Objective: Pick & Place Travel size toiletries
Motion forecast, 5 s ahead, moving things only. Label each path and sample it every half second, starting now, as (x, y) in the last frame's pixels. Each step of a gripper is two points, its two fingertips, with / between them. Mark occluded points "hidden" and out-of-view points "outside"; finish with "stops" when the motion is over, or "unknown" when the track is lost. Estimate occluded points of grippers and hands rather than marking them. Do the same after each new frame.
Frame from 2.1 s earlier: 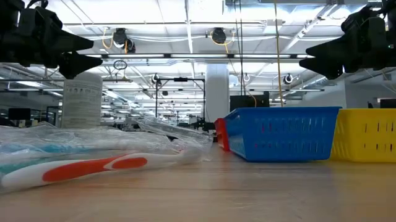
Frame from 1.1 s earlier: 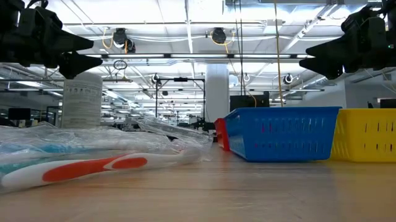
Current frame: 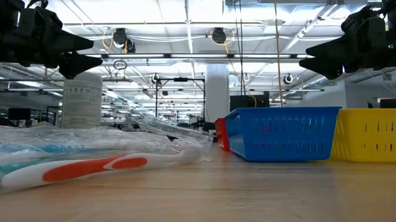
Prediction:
robot's left gripper: (105, 60)/(96, 45) (105, 60)/(96, 45) (105, 60)/(96, 45) (105, 60)/(96, 45) (105, 59)/(96, 42) (104, 61)/(102, 40) (96, 94)/(97, 75) (90, 121)/(89, 117) (91, 143)/(89, 147) (93, 145)/(90, 148) (99, 136)/(98, 137)

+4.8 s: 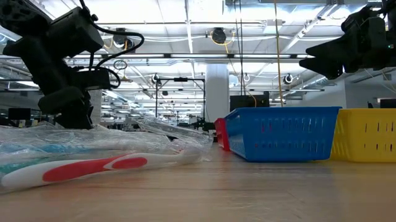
white wrapped toiletry packet: hidden (116, 90) (151, 58) (185, 42) (208, 46) (212, 47) (211, 49) (211, 51) (212, 51) (230, 65) (262, 85)
robot's left gripper: (94, 144)/(93, 145) (127, 88)/(126, 87) (167, 24)/(168, 23) (188, 45)/(189, 44) (218, 43)/(219, 44) (218, 46)/(219, 47) (219, 47)/(219, 48) (219, 47)/(220, 48) (216, 45)/(219, 44) (200, 16)/(211, 14) (171, 54)/(179, 55)
robot's right gripper: (307, 78)/(300, 86) (306, 76)/(300, 84) (307, 45)/(300, 62) (300, 60)/(299, 73) (281, 65)/(283, 76) (236, 52)/(241, 65) (219, 47)/(224, 59) (220, 51)/(221, 54) (220, 55)/(220, 55) (233, 59)/(233, 59) (265, 86)/(265, 86)

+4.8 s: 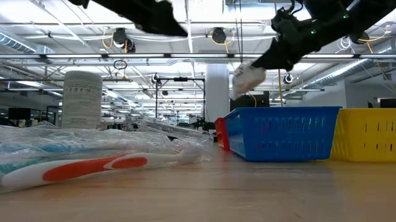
white wrapped toiletry packet: (247, 80) (279, 92) (290, 101) (290, 115) hidden hidden hidden hidden hidden hidden hidden
white packet with black lettering: hidden hidden hidden hidden hidden hidden hidden hidden hidden (127, 127) (160, 87)
robot's left gripper: (178, 36)/(188, 37) (163, 66)/(171, 68) (159, 82)/(167, 83) (159, 75)/(168, 75) (159, 77)/(167, 76) (168, 85)/(170, 82) (129, 104)/(134, 98) (113, 137)/(124, 134) (112, 139)/(118, 136) (126, 132)/(126, 132) (160, 72)/(160, 72)
robot's right gripper: (253, 77)/(253, 77) (283, 90)/(283, 90) (290, 106)/(290, 106) (291, 111)/(293, 112) (286, 95)/(289, 99) (277, 60)/(280, 67) (277, 62)/(280, 69) (277, 61)/(279, 68) (277, 62)/(279, 68) (277, 64)/(280, 70) (277, 66)/(279, 72)

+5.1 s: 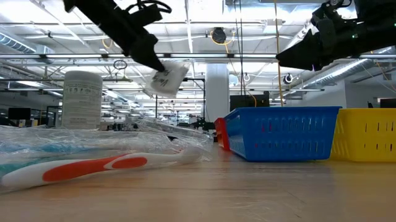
white packet with black lettering: (167, 79) (193, 56) (214, 53) (227, 55) (228, 56) (229, 56) (233, 58) (255, 67) (282, 94) (288, 101) (291, 105)
robot's left gripper: (166, 69)/(166, 70) (191, 45)/(191, 45) (205, 49)/(205, 49) (221, 52)/(221, 52) (221, 52)/(221, 52) (222, 50)/(223, 49) (215, 45)/(223, 44) (174, 56)/(183, 58) (169, 69)/(178, 71) stops
robot's right gripper: (276, 67)/(279, 73) (261, 70)/(265, 76) (238, 64)/(242, 73) (227, 60)/(232, 70) (228, 64)/(231, 71) (229, 67)/(230, 69) (230, 71)/(231, 72) (258, 76)/(258, 77) (291, 111)/(291, 112) (304, 128)/(304, 128) (295, 120)/(296, 122)

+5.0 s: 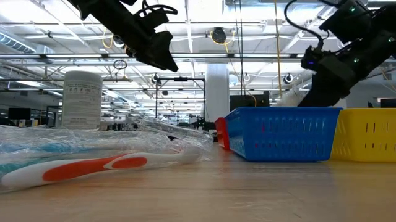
robot's left gripper: (169, 69)/(178, 70) (169, 69)/(178, 70) (169, 69)/(178, 71) (146, 90)/(146, 81) (77, 102)/(90, 85) outside/(4, 141) outside outside outside outside outside
robot's right gripper: (295, 120)/(296, 122) (287, 102)/(289, 108) (283, 104)/(283, 106) (279, 85)/(278, 86) (281, 57)/(272, 65) (281, 59)/(273, 67) (282, 61)/(274, 68) stops

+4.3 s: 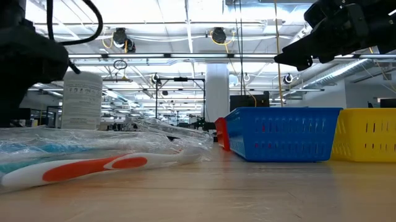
white plastic-wrapped pouch: hidden hidden (34, 96) (94, 59) (183, 9) (218, 7) (232, 9) (246, 12) (257, 13) (256, 13) (259, 29)
robot's left gripper: outside outside outside (115, 36)/(115, 36) outside outside (220, 3)/(220, 3) (245, 0)/(245, 0) (257, 8)/(257, 8) (257, 7)/(257, 6) (239, 3)/outside
robot's right gripper: (282, 62)/(274, 69) (282, 63)/(275, 70) (282, 63)/(275, 70) (282, 63)/(275, 71) (280, 64)/(273, 71) (266, 64)/(260, 70) (245, 44)/(241, 56) (255, 26)/(244, 42) (261, 21)/(249, 36) (259, 24)/(258, 26) (259, 41)/(257, 43)

